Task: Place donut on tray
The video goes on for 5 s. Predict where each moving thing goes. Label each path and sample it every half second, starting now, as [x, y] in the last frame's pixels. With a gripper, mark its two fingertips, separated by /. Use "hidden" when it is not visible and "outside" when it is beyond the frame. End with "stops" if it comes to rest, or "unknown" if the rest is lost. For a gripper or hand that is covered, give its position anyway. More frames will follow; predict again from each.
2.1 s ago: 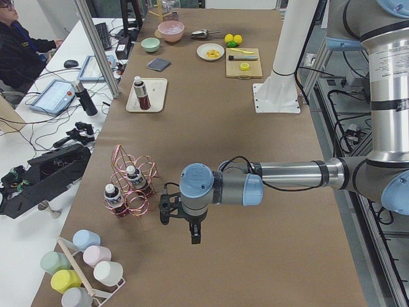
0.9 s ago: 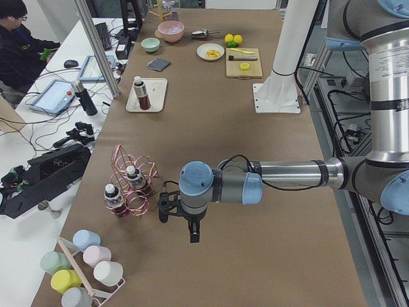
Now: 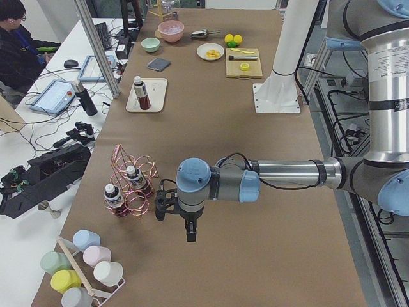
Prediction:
white plate with yellow donut: [210, 52] [210, 52] [210, 52] [210, 52] [210, 52] [210, 52] [210, 52] [210, 52] [210, 52] [210, 53] [198, 57]
left gripper: [191, 242]/[191, 239] [190, 241]/[190, 238] [188, 240]/[188, 237] [187, 239]/[187, 236] [186, 238]/[186, 236] [184, 237]/[184, 235] stops
right gripper: outside outside outside outside [203, 23]/[203, 21] [206, 33]/[206, 31] [207, 41]/[207, 40] [209, 45]/[209, 44] [209, 46]/[209, 45] [210, 45]/[210, 45] [198, 49]/[198, 48]

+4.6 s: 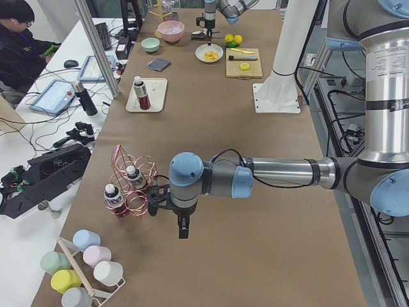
white plate with yellow donut: [210, 53] [196, 58] [183, 62] [169, 67] [160, 73] [151, 80] [148, 84] stops
left gripper: [183, 239]/[183, 236] [181, 236]/[181, 234] [178, 234]/[178, 231] [176, 231]/[176, 229] [174, 230]/[174, 228] [173, 229]/[173, 227] [171, 228]/[171, 226] [169, 228]/[169, 225] [170, 229]/[170, 226] [171, 230]/[171, 227] [172, 231]/[172, 228]
right gripper: [210, 45]/[210, 45] [197, 50]/[197, 49] [184, 54]/[184, 53] [171, 58]/[171, 57] [164, 64]/[164, 62] [156, 70]/[156, 68] [150, 70]/[150, 68] [146, 67]/[147, 65] [160, 51]/[161, 49] [177, 33]/[177, 32] [188, 22]/[188, 21]

